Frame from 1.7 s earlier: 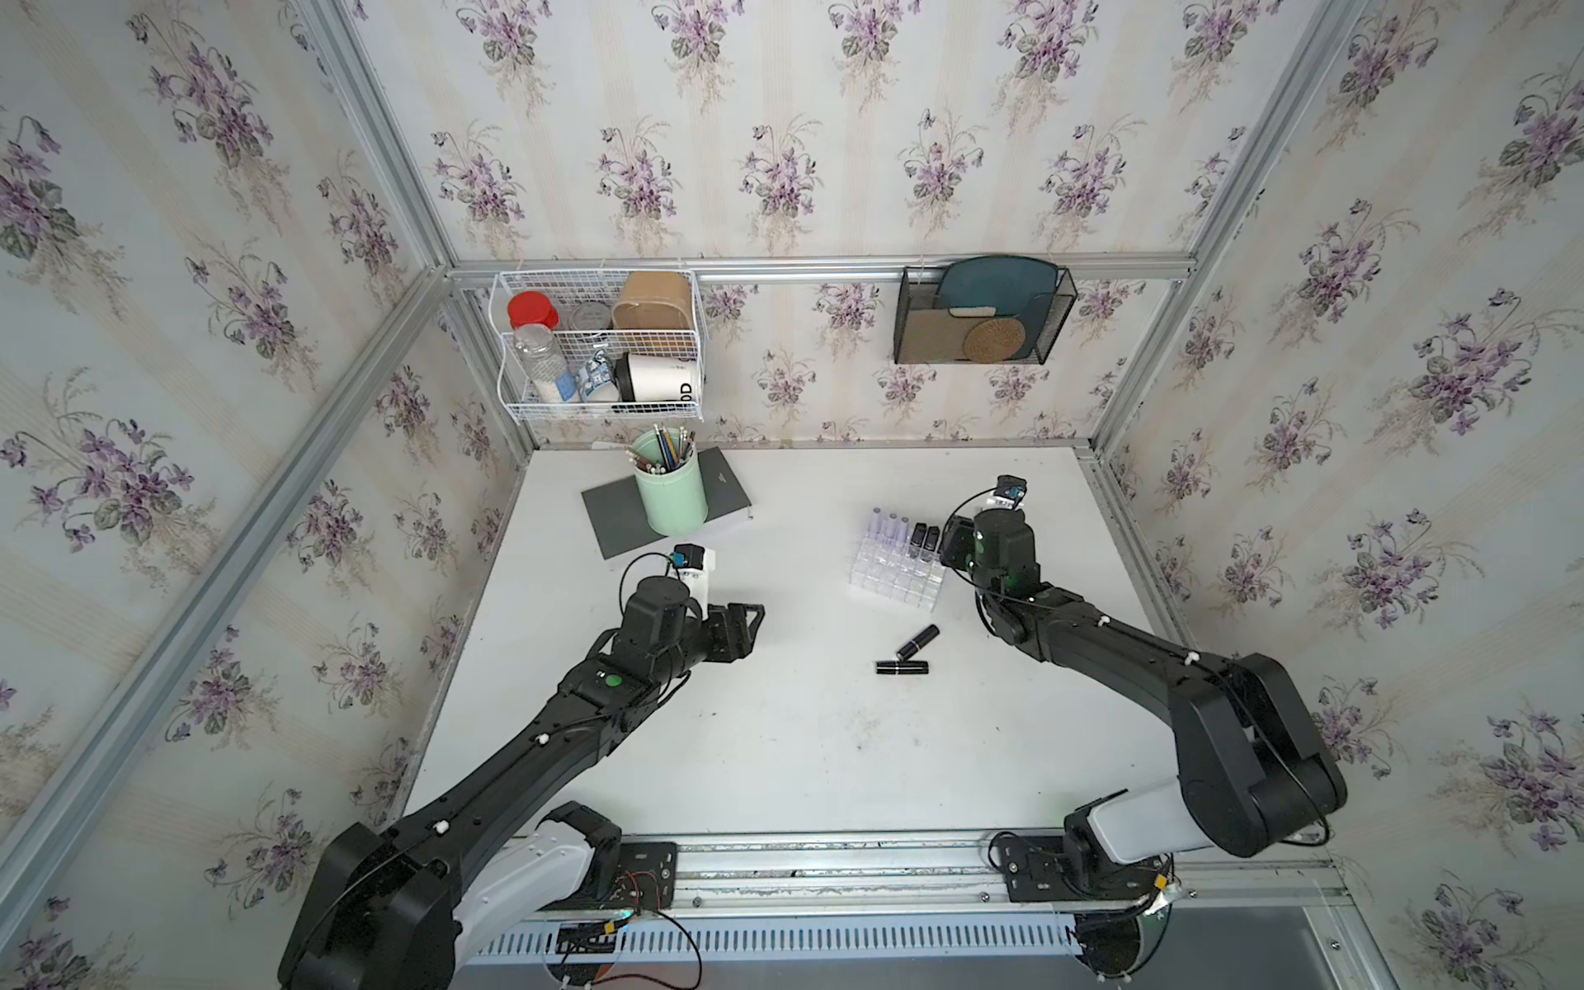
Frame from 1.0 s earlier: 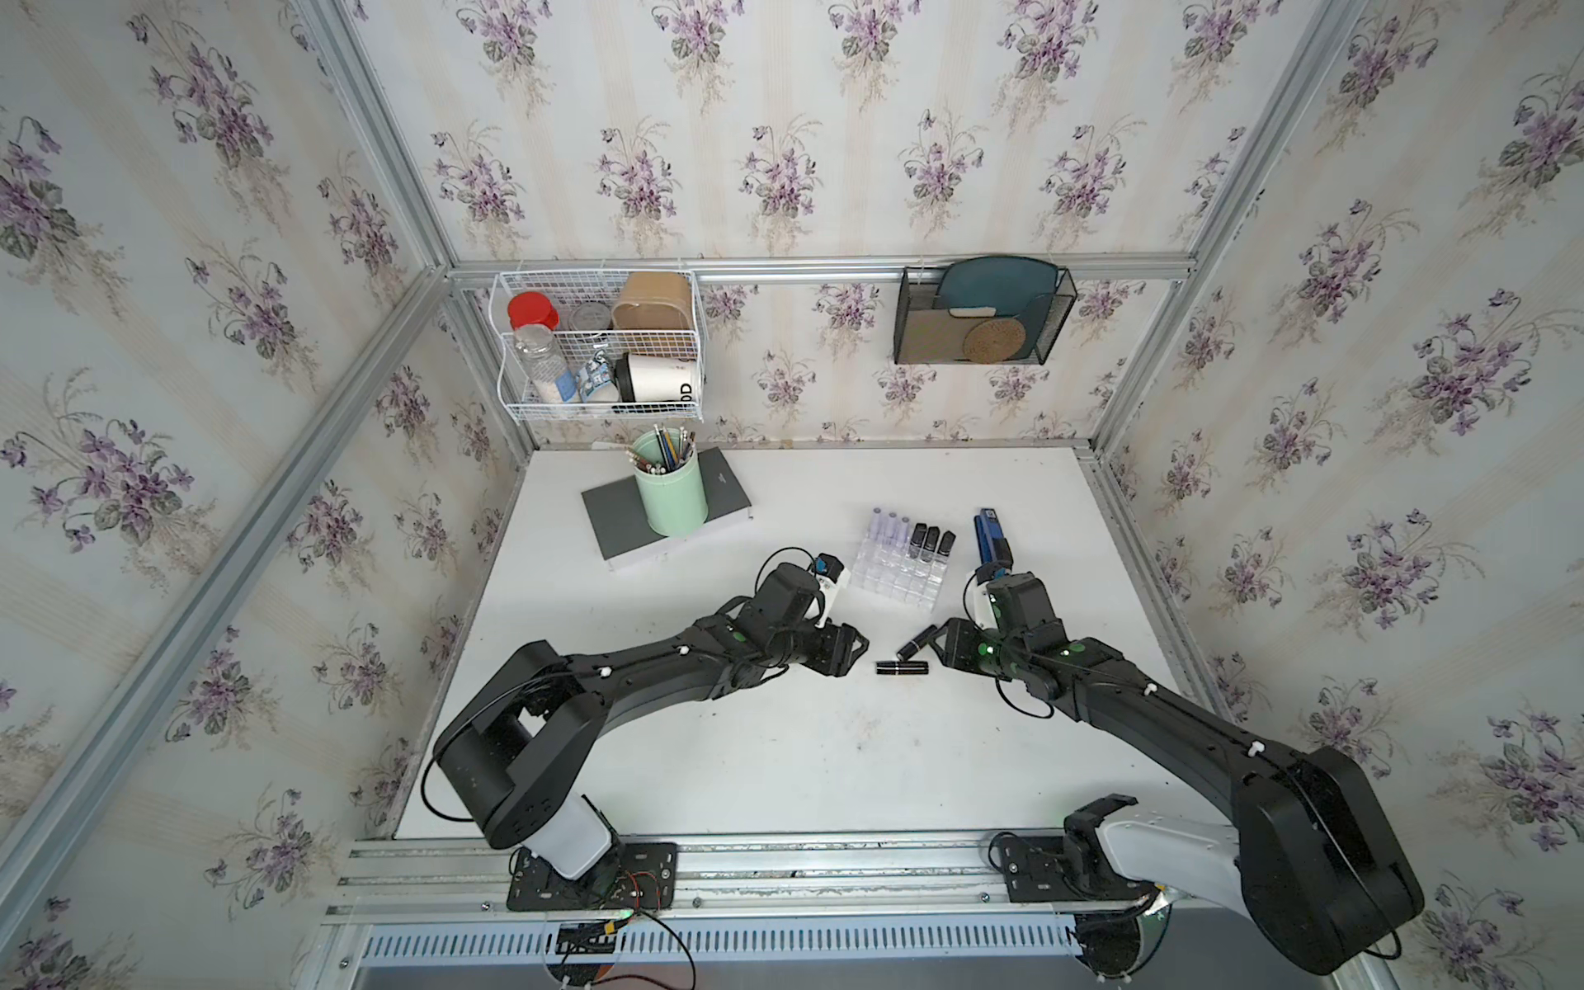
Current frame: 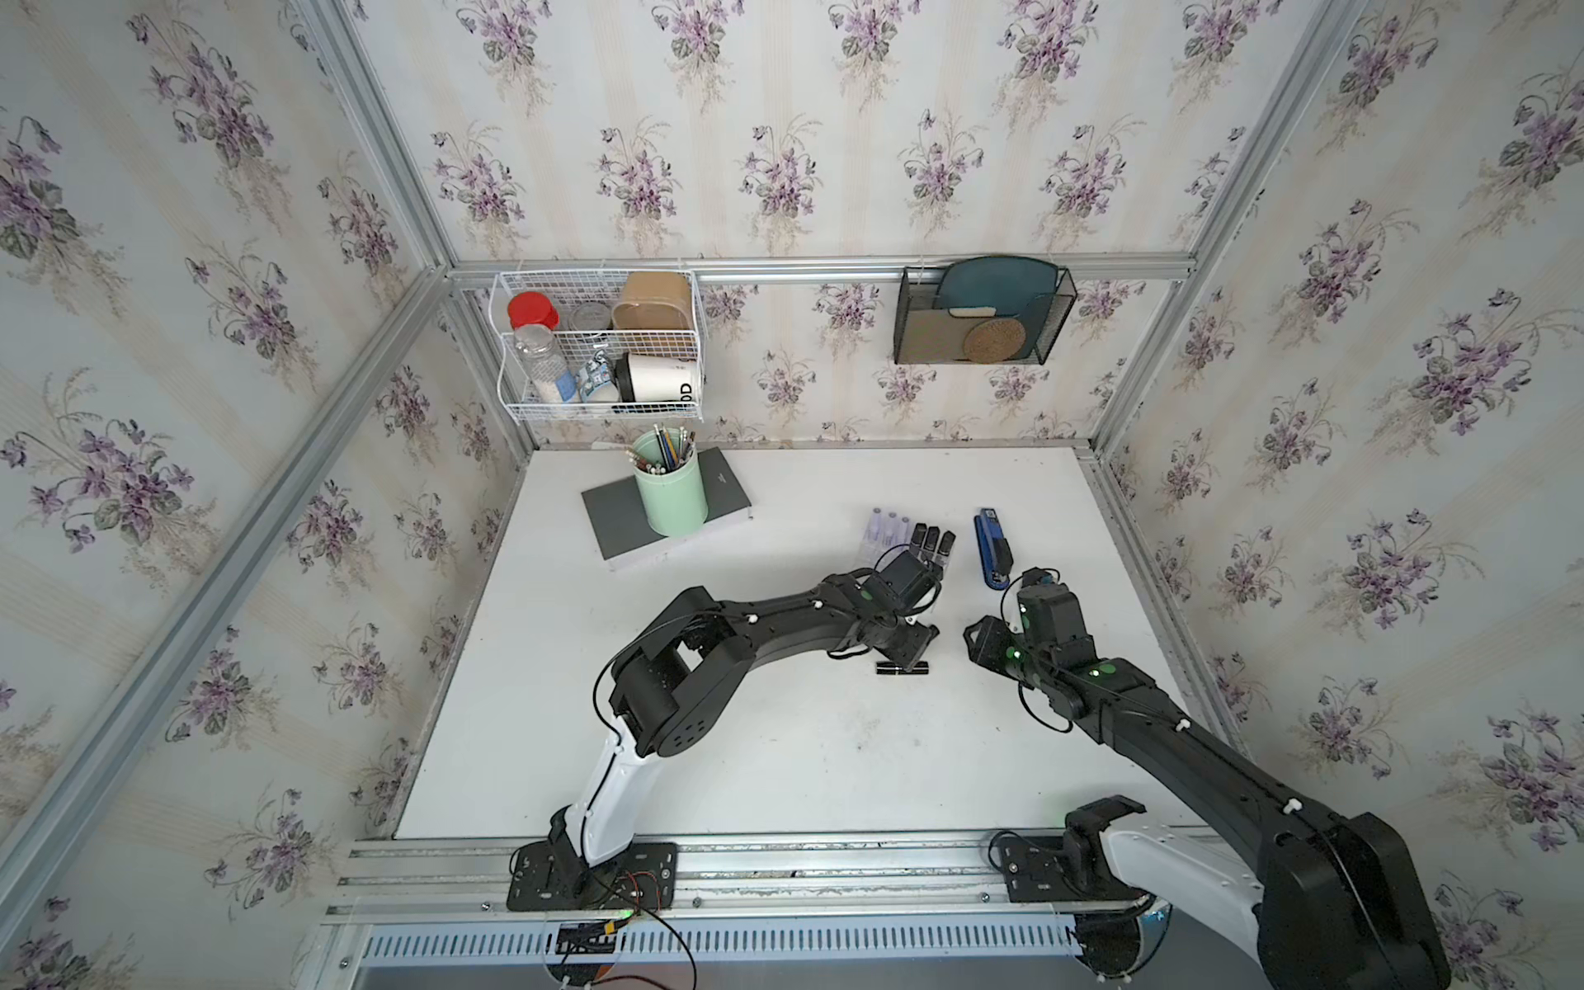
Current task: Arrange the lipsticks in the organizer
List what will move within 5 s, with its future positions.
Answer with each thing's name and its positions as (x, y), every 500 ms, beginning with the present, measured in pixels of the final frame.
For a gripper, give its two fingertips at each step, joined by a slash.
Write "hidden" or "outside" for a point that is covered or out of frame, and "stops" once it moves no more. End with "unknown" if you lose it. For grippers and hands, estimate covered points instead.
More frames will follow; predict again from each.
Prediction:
black lipstick: (918, 641) (918, 641) (900, 623) (866, 597) (851, 586) (853, 582) (872, 571) hidden hidden hidden hidden
robot's left gripper: (895, 630)/(921, 649) (907, 639)/(923, 652) (897, 632)/(905, 640) (841, 616)/(850, 624) (852, 587)/(860, 596) (850, 589)/(858, 598) (772, 559)/(809, 580) (703, 591)/(742, 587) (689, 597)/(727, 589) stops
robot's right gripper: (966, 631)/(988, 640) (965, 633)/(987, 641) (962, 621)/(983, 629) (898, 576)/(911, 582) (858, 570)/(869, 572) (851, 566)/(858, 568) (880, 549)/(887, 554) (879, 545)/(891, 546) (870, 523)/(883, 522) stops

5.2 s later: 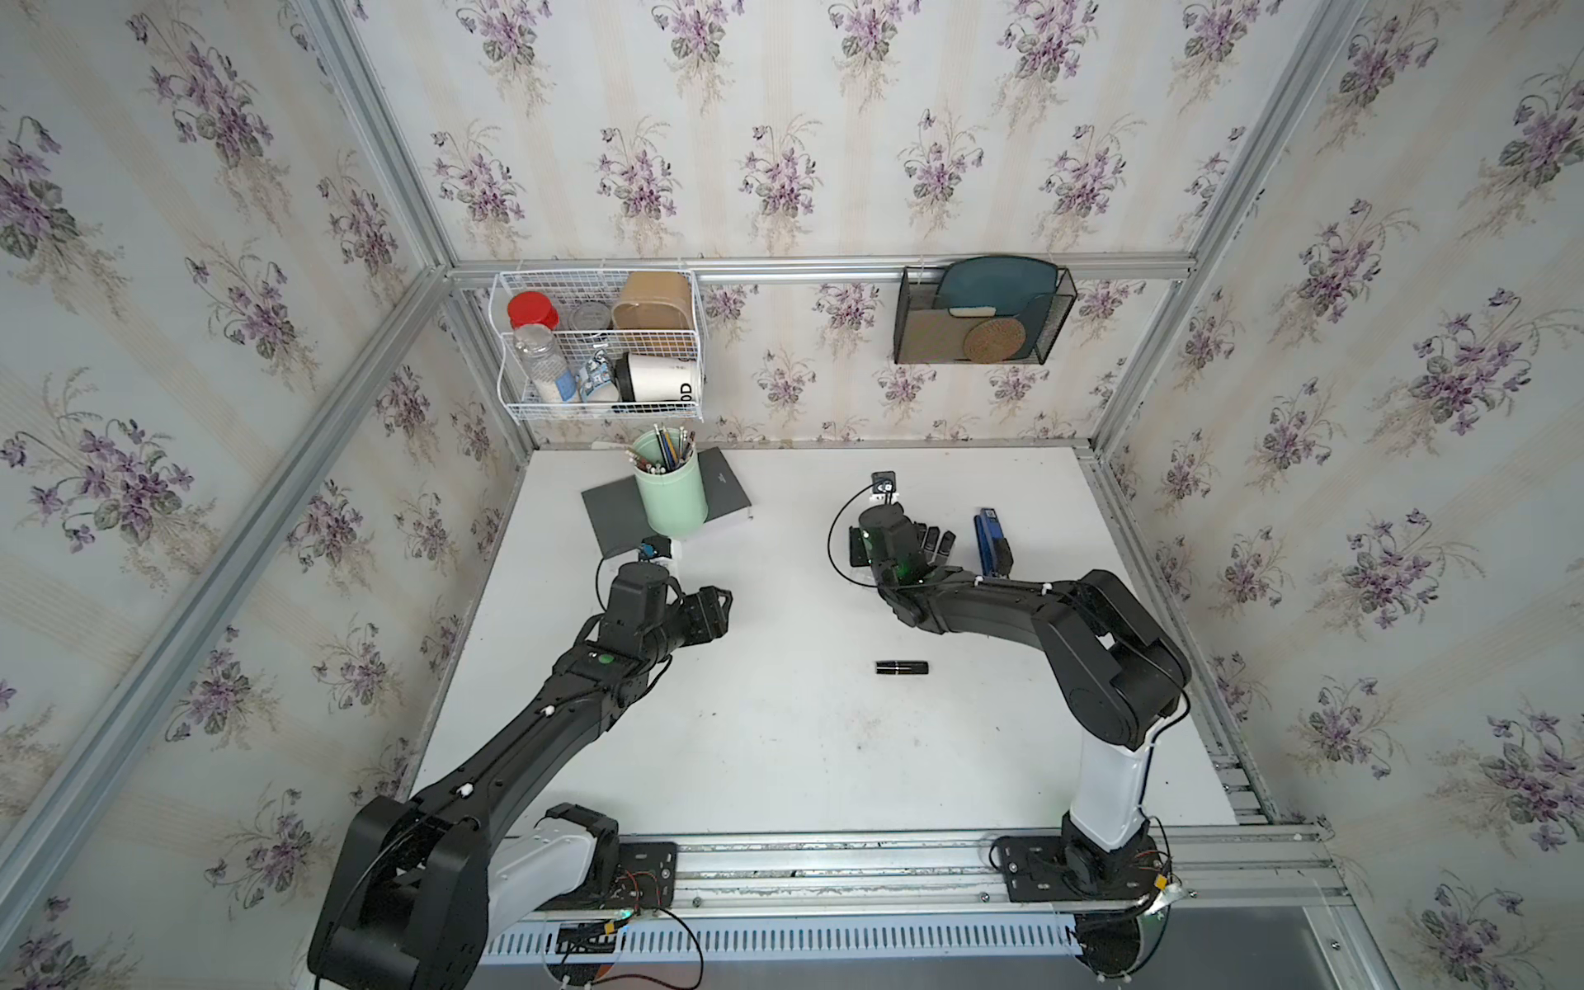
black lipstick: (901, 666) (901, 666) (901, 666) (901, 666) (901, 666) (895, 682) (888, 688) (884, 688) (851, 688) (838, 690) (851, 693)
robot's left gripper: (693, 603)/(729, 596) (696, 600)/(732, 594) (717, 601)/(754, 601) (796, 641)/(832, 649) (804, 643)/(840, 652) (803, 643)/(839, 652) (795, 641)/(831, 650) (774, 633)/(804, 636) (792, 677)/(813, 674) (799, 676)/(819, 672) (793, 659)/(817, 655)
robot's right gripper: (867, 516)/(879, 515) (865, 513)/(886, 511) (894, 562)/(921, 562) (896, 631)/(930, 634) (884, 647)/(913, 650) (879, 673)/(908, 674) (878, 690)/(904, 684) (881, 688)/(893, 684) (829, 694)/(837, 682) (817, 683)/(824, 670) (841, 695)/(849, 682)

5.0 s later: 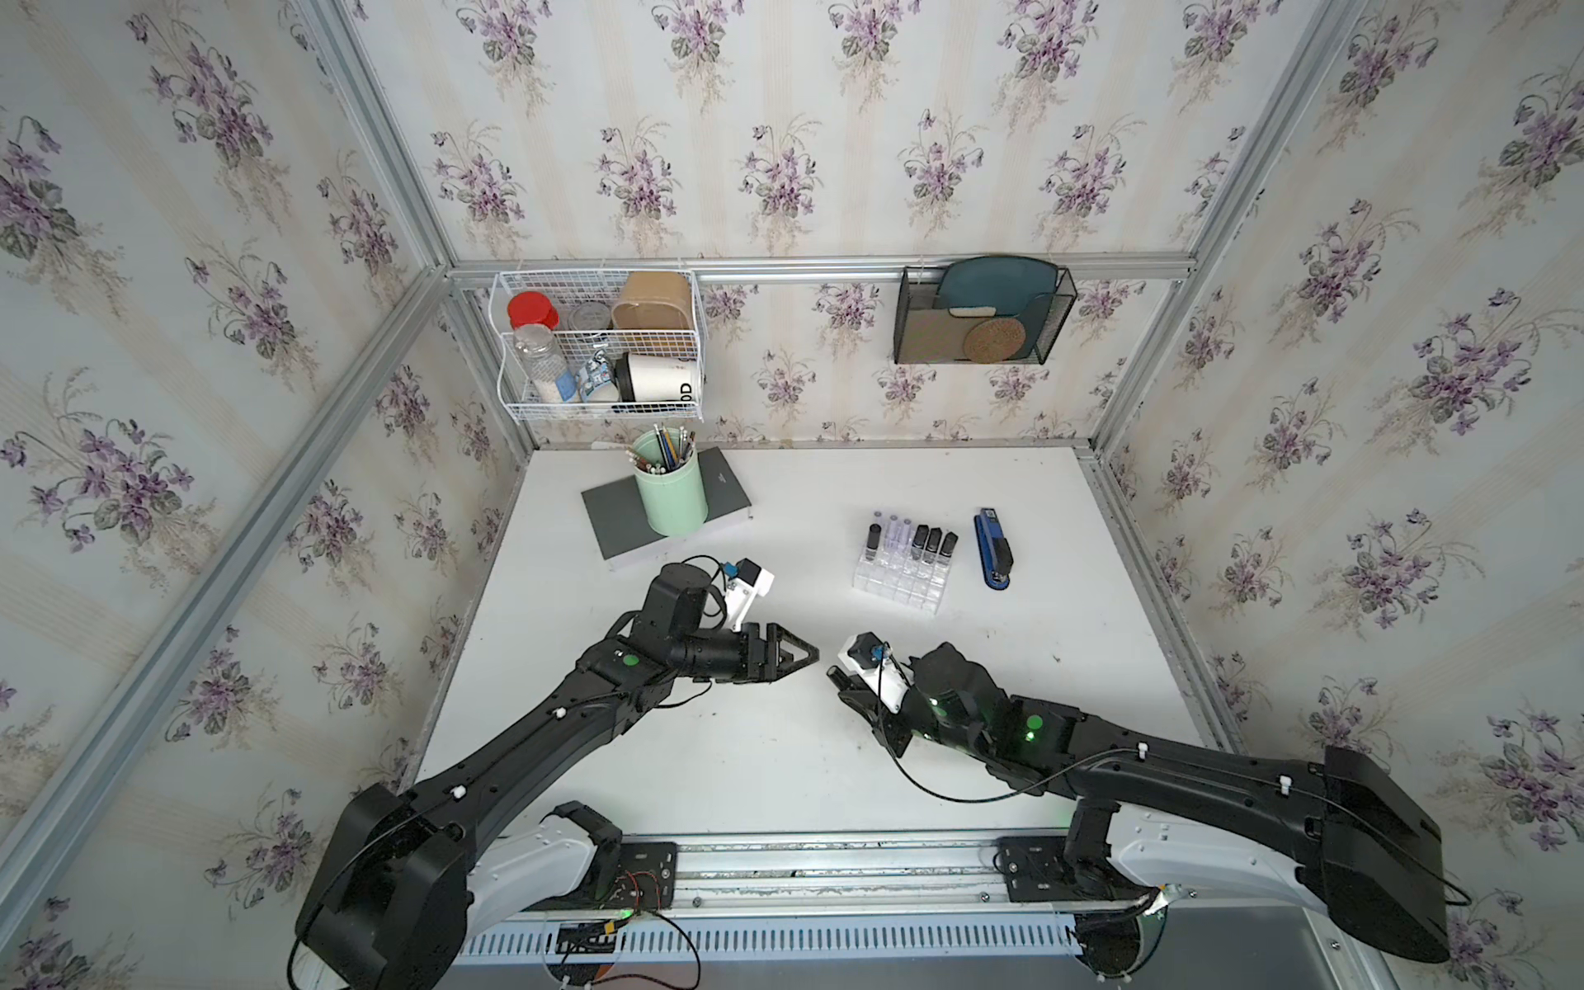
black lipstick: (851, 693) (837, 678) (827, 668) (816, 641) (830, 587) (846, 575) (846, 589) (850, 586) (861, 569) (884, 555) (893, 533)
robot's left gripper: (793, 659)/(817, 655) (818, 673)/(840, 669) (826, 669)/(840, 667) (806, 641)/(812, 640) (805, 577)/(809, 576) (830, 574)/(835, 578) (835, 588)/(841, 595) (839, 590)/(846, 598) (776, 560)/(806, 579) (758, 559)/(785, 567) (757, 570)/(782, 574)
robot's right gripper: (841, 695)/(849, 682) (841, 696)/(849, 683) (831, 687)/(839, 674) (841, 659)/(865, 634) (863, 597)/(874, 615) (858, 576)/(856, 598) (866, 575)/(863, 594) (858, 573)/(856, 584) (867, 534)/(870, 538) (870, 550)/(879, 543) (890, 515)/(901, 512)

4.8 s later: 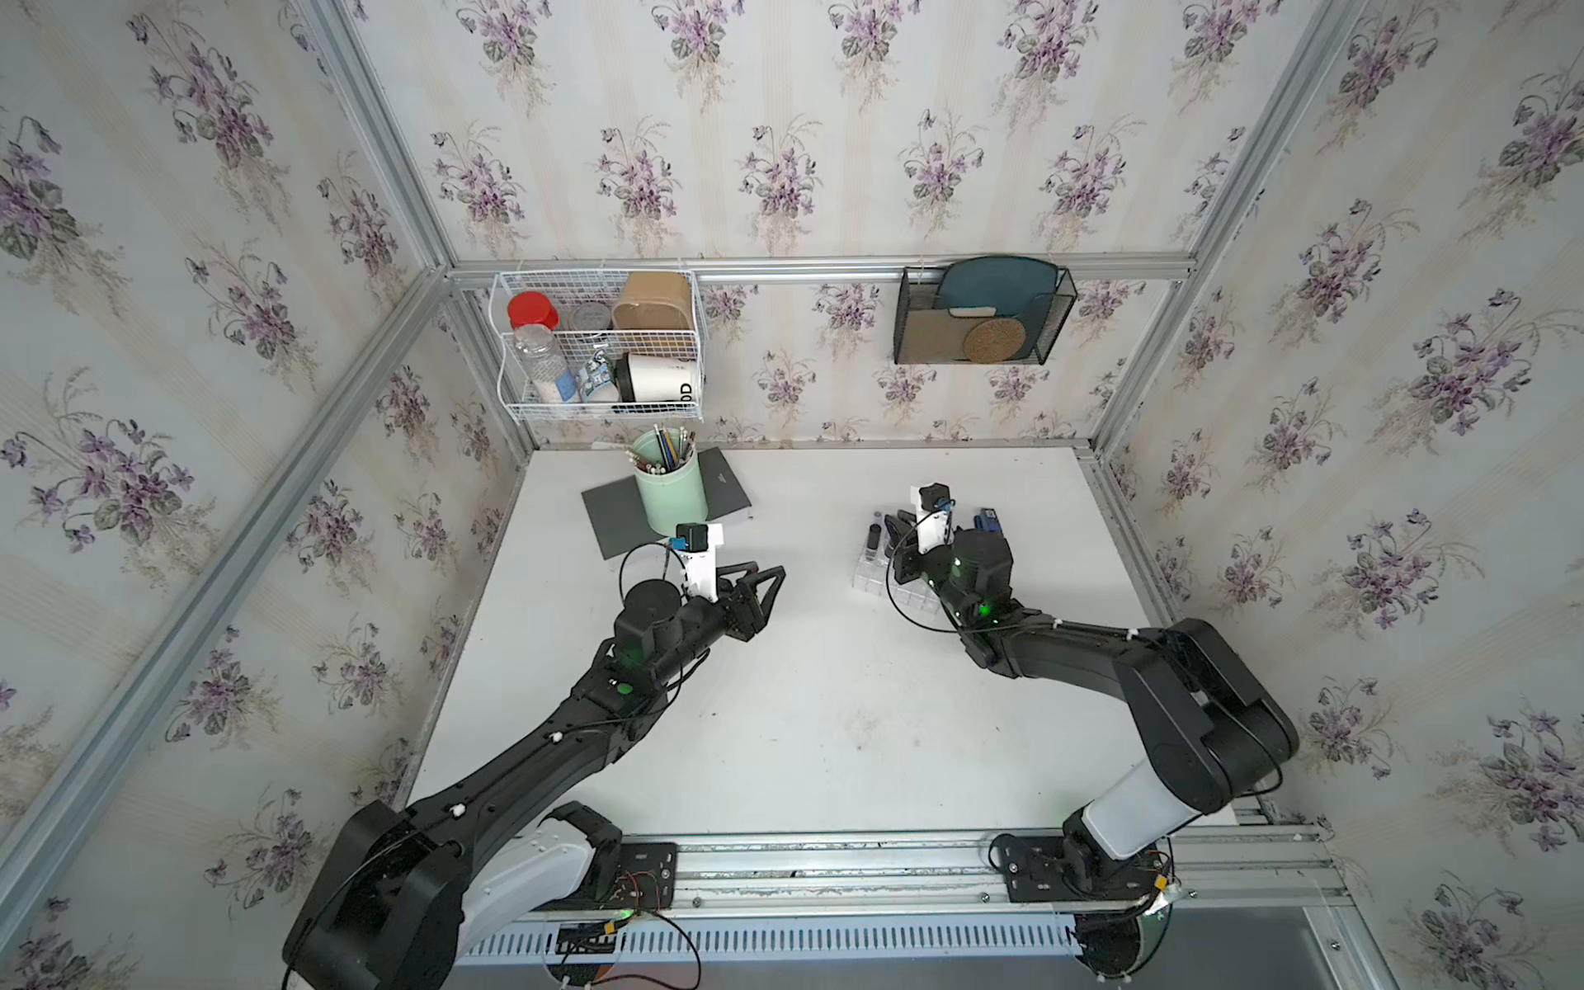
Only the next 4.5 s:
robot's left gripper: (757, 565)/(783, 571) (756, 575)/(781, 579) (756, 577)/(780, 580) (751, 578)/(775, 582) (746, 573)/(772, 578) (648, 554)/(685, 550) (572, 594)/(609, 586) (602, 583)/(637, 580) (583, 575)/(633, 569) (584, 576)/(634, 570)
robot's right gripper: (887, 517)/(898, 514) (889, 513)/(900, 510) (886, 515)/(897, 513) (884, 514)/(900, 511) (888, 501)/(909, 497) (936, 519)/(970, 518) (1028, 573)/(1069, 583) (1035, 580)/(1076, 589) (1015, 559)/(1066, 563) (1016, 565)/(1076, 573)

